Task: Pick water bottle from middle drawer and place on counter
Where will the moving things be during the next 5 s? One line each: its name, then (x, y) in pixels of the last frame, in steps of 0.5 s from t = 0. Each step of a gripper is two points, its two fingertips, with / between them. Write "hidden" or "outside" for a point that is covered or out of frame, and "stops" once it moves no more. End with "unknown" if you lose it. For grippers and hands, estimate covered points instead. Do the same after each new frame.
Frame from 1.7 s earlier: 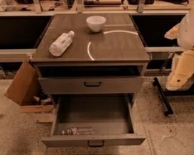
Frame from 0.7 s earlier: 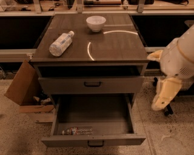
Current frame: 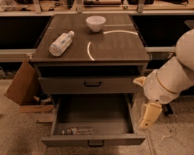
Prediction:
robot gripper with yellow fingers: (134, 81)/(141, 129) (130, 84)/(135, 130) (126, 87)/(130, 132) (114, 101)/(116, 144) (107, 107)/(108, 148) (101, 107)/(100, 143) (97, 107)/(95, 139) (94, 107)/(91, 137) (93, 107)/(90, 136) (92, 105)/(89, 134) (90, 105)/(87, 132)

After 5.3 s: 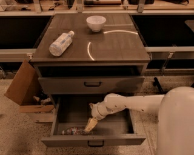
clear water bottle with red-striped label: (78, 131) (78, 131) (78, 131) (75, 129) (74, 127) (74, 126) (75, 128) (74, 127) (74, 124) (77, 124) (83, 124)
robot gripper with yellow fingers: (89, 104)/(86, 131) (88, 104)/(84, 131) (86, 105)/(82, 131) (85, 106)/(81, 132) (84, 107)/(80, 134) (82, 108)/(79, 134) (79, 108)/(78, 135) (77, 111)/(77, 133) (76, 117)/(76, 128) (79, 118)/(79, 128) (85, 119)/(85, 129)

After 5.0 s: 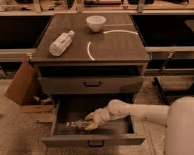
clear water bottle with red-striped label: (83, 124) (93, 121) (102, 116) (109, 110) (117, 104) (118, 100) (125, 90) (130, 75) (130, 70) (129, 61) (124, 46)
robot gripper with yellow fingers: (85, 119)/(85, 129) (96, 116)/(96, 126) (104, 111)/(105, 121) (112, 104)/(113, 116) (120, 98)/(120, 111) (121, 94)/(122, 107) (127, 82)/(128, 96) (132, 67)/(133, 82) (133, 62)/(133, 77) (132, 53)/(131, 68) (128, 38)/(127, 53)

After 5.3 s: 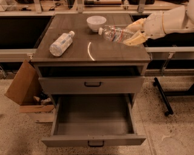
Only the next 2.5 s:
clear water bottle with red-striped label: (121, 36) (113, 36) (108, 38) (110, 35) (112, 37) (115, 41)
robot gripper with yellow fingers: (126, 28)/(123, 43) (118, 29)/(116, 42) (112, 31)/(111, 43) (115, 29)/(112, 41) (119, 26)/(114, 43) (124, 21)/(118, 47)

